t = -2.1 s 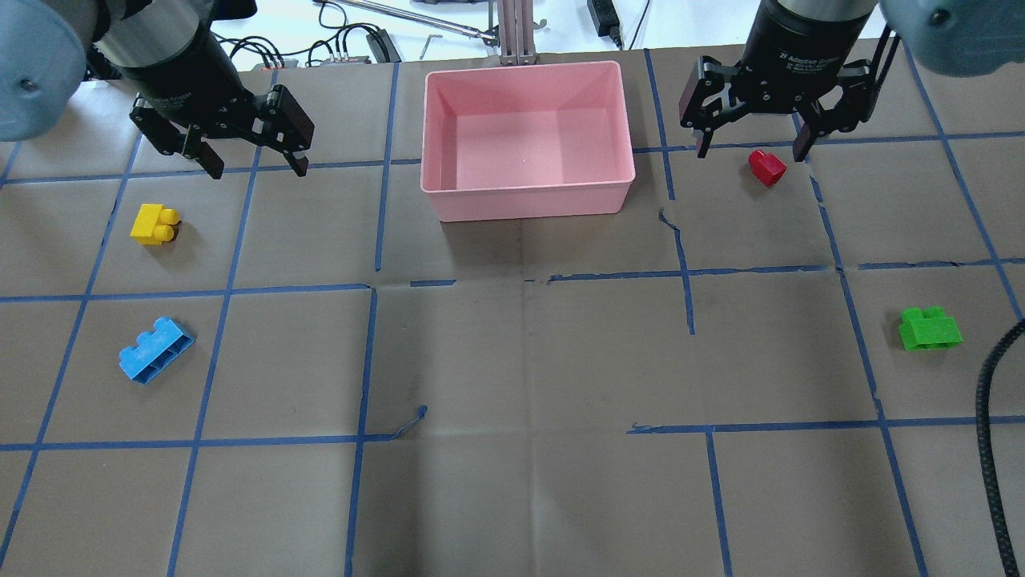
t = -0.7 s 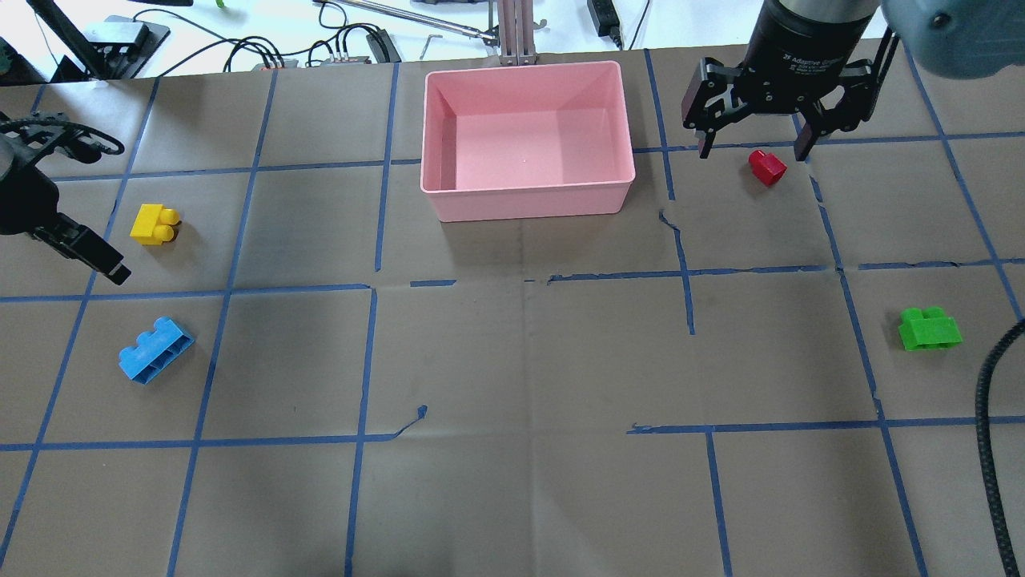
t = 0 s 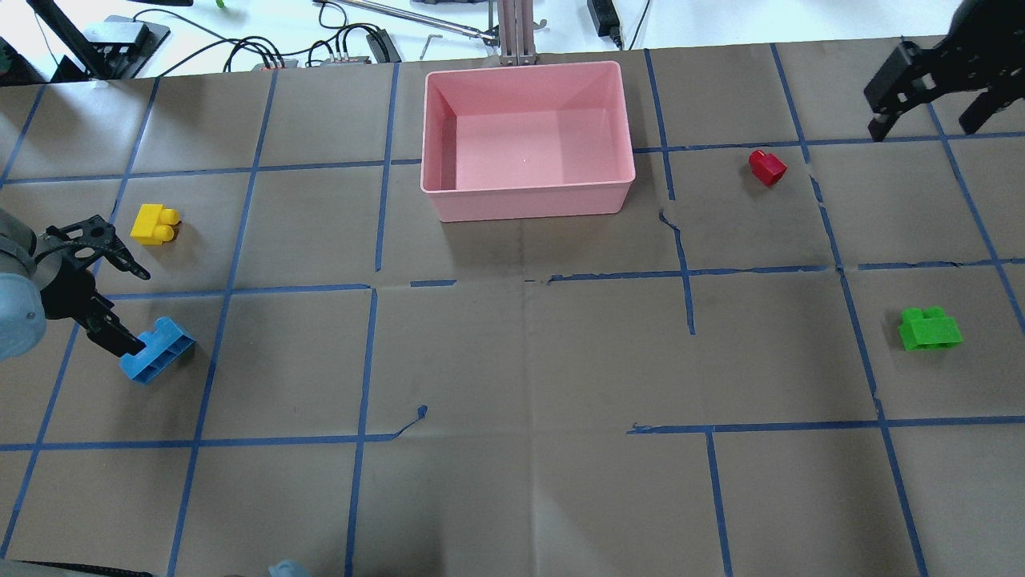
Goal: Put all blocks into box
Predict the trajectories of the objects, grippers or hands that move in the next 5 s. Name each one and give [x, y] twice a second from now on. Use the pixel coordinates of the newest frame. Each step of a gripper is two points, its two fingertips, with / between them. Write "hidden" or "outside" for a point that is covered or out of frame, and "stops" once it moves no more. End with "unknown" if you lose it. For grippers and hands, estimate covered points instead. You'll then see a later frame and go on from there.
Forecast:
blue block: [155, 349] [155, 349] [158, 328] [160, 306] [163, 284] [202, 228] [326, 131] [440, 103] [455, 134] [469, 165] [469, 165]
green block: [929, 329] [929, 329] [929, 329] [929, 329] [929, 329] [930, 329] [937, 321] [953, 261] [894, 168] [834, 79] [735, 94]
robot's left gripper: [110, 310]/[140, 347] [132, 342]/[155, 379] [138, 345]/[160, 379] [145, 346]/[160, 370] [146, 297]/[162, 322] [206, 195]/[218, 224] [321, 120]/[330, 149] [419, 101]/[435, 126] [440, 114]/[458, 140] [389, 94]/[416, 130] [239, 120]/[275, 147]
robot's right gripper: [871, 134]/[957, 129] [980, 177]/outside [948, 249]/[1018, 251] [911, 300]/[975, 300] [912, 322]/[973, 322] [908, 325]/[966, 325] [915, 323]/[958, 323] [936, 261]/[981, 260] [923, 158]/[970, 154] [812, 77]/[858, 71] [661, 51]/[705, 47]

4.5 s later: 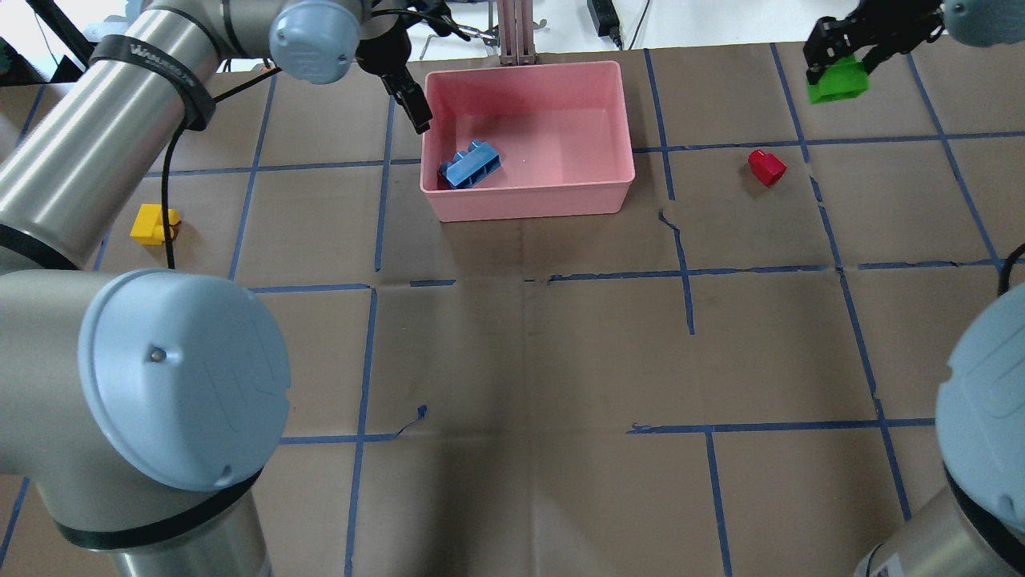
green block: [838, 79] [738, 94] [639, 109] [563, 126] [560, 150] [557, 170] stops
yellow block: [154, 224] [154, 224] [154, 224] [153, 225] [150, 225] [148, 224] [154, 210] [237, 171] [341, 126] [441, 84] [458, 94]
red block: [767, 167] [767, 167] [767, 167] [767, 167] [767, 167] [767, 167] [767, 167] [767, 167] [767, 167] [767, 166] [770, 137]
robot's left gripper: [393, 95]/[421, 130] [245, 118]/[280, 146] [136, 167]/[181, 182] [119, 198]/[169, 200] [122, 225]/[172, 226] [130, 234]/[171, 235] [151, 217]/[167, 218] [214, 158]/[216, 158] [325, 90]/[327, 91] [441, 93]/[444, 94] [436, 110]/[463, 122]
robot's right gripper: [817, 79]/[863, 73] [665, 51]/[710, 47] [559, 83]/[601, 83] [546, 121]/[599, 119] [555, 107]/[614, 106] [609, 80]/[673, 79] [720, 67]/[782, 60] [738, 112]/[787, 97] [735, 148]/[779, 132] [735, 165]/[773, 151] [744, 170]/[762, 164]

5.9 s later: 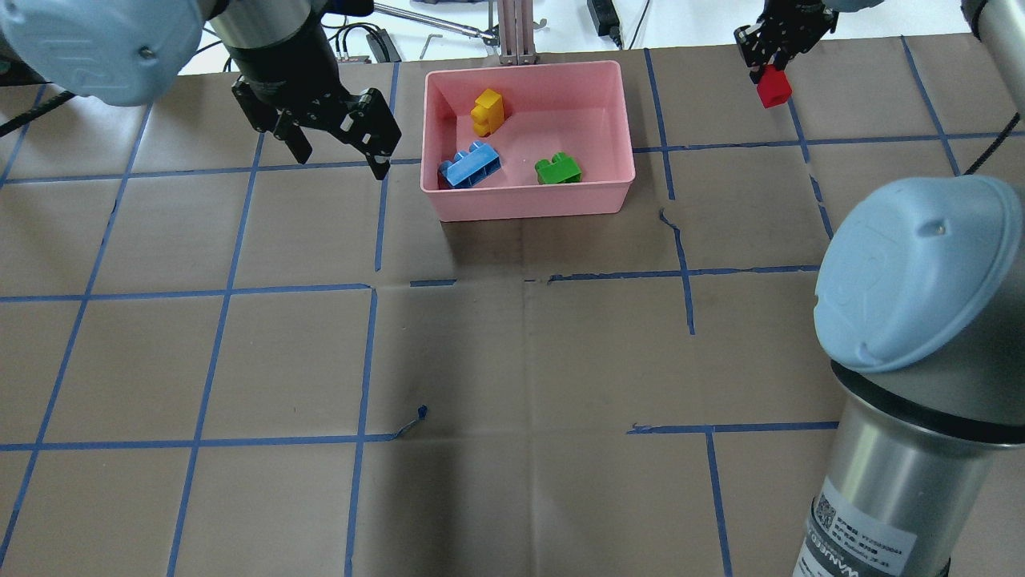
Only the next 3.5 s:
red block: [774, 87] [706, 113] [639, 139] [588, 159] stops
robot's left gripper: [315, 158]/[385, 172] [271, 154]/[347, 167] [240, 161]/[319, 172] [238, 163]/[317, 173] [235, 169]/[318, 172] stops
robot's right gripper: [755, 85]/[773, 80] [669, 63]/[688, 61] [580, 112]/[598, 113] [561, 125]/[597, 128] [574, 96]/[633, 101] [638, 77]/[710, 78] [678, 131]/[759, 130] [687, 161]/[770, 162]

